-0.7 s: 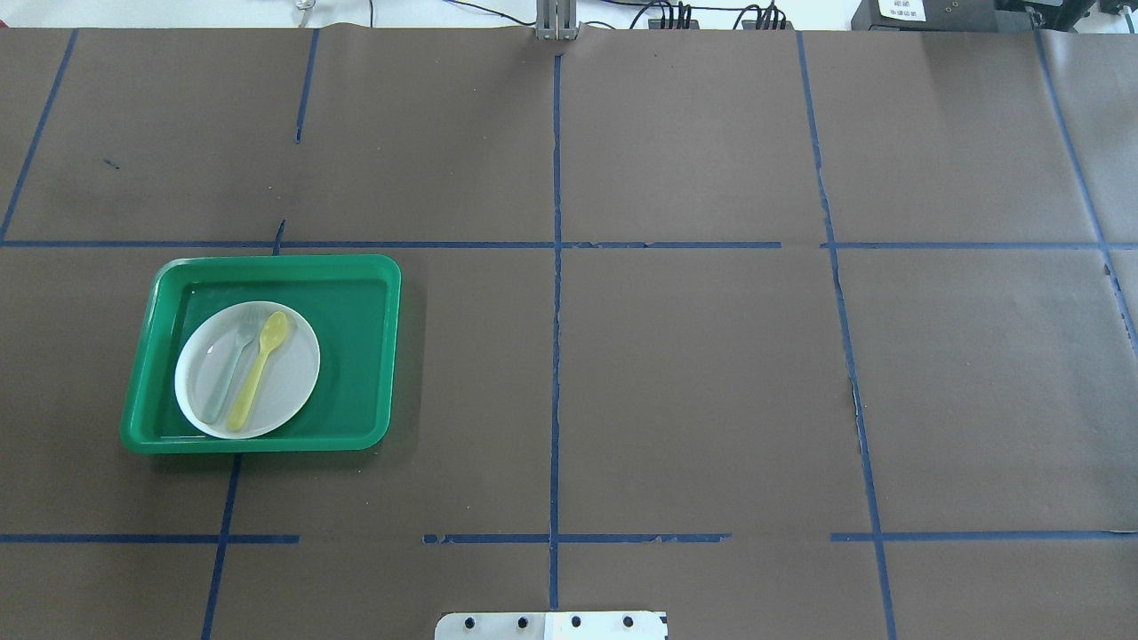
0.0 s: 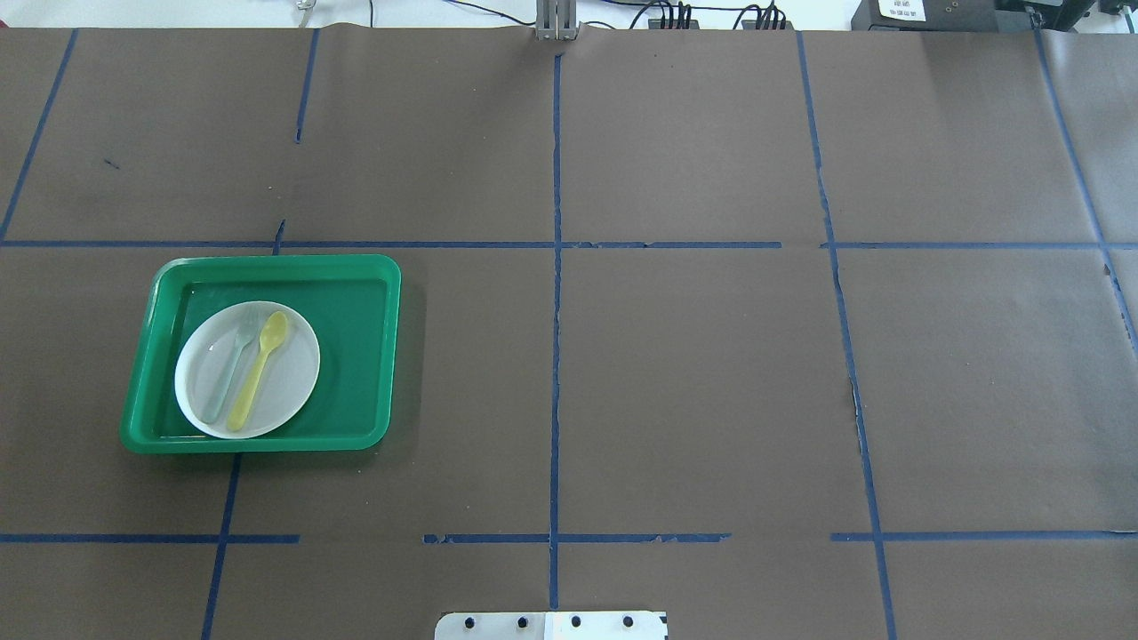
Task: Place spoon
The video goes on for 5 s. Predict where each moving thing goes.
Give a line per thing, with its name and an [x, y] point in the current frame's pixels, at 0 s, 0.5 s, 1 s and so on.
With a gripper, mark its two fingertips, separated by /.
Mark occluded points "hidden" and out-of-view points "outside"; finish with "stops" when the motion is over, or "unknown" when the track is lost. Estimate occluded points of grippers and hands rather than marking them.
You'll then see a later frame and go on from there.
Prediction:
yellow plastic spoon: [260, 366] [260, 366] [260, 366] [260, 366] [260, 366] [260, 366] [260, 366] [260, 367] [263, 368] [288, 365] [324, 360]
robot's left gripper: outside outside [158, 255]/[222, 273] [224, 331]/[279, 349] [221, 362]/[273, 378] [233, 363]/[282, 378] [236, 365]/[282, 379] [234, 366]/[278, 380] [251, 373]/[263, 377] [279, 371]/[289, 373] [320, 366]/[332, 366]

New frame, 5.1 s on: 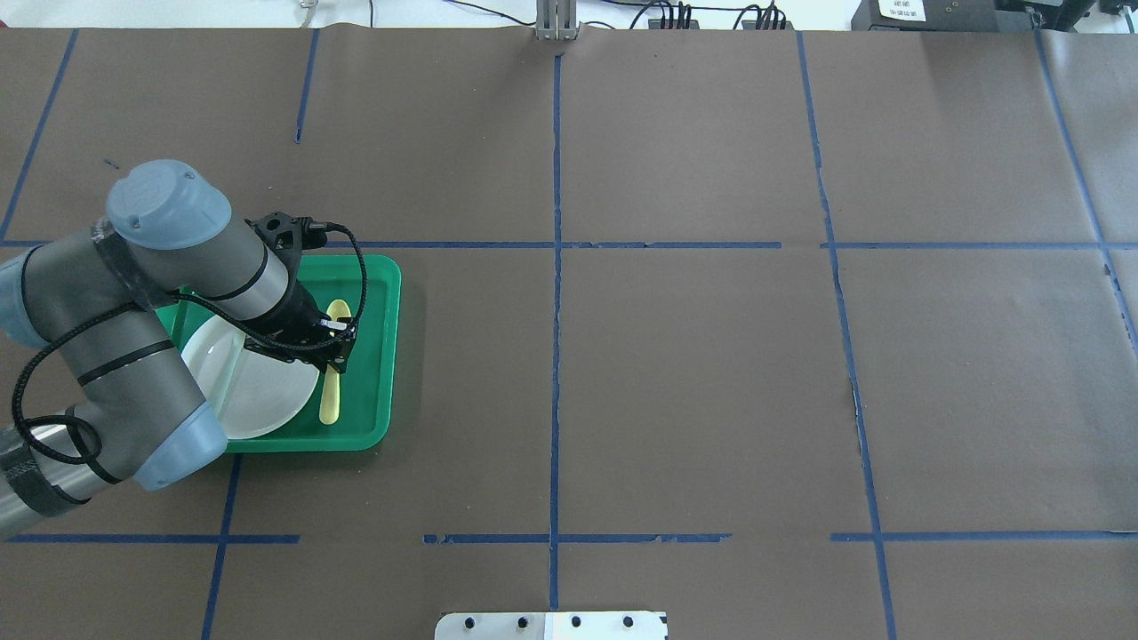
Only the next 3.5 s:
robot's left gripper: [325, 367]/[337, 366] [336, 366]/[348, 365] [339, 358]/[359, 357] [286, 275]/[340, 268] [77, 176]/[135, 169] outside outside outside

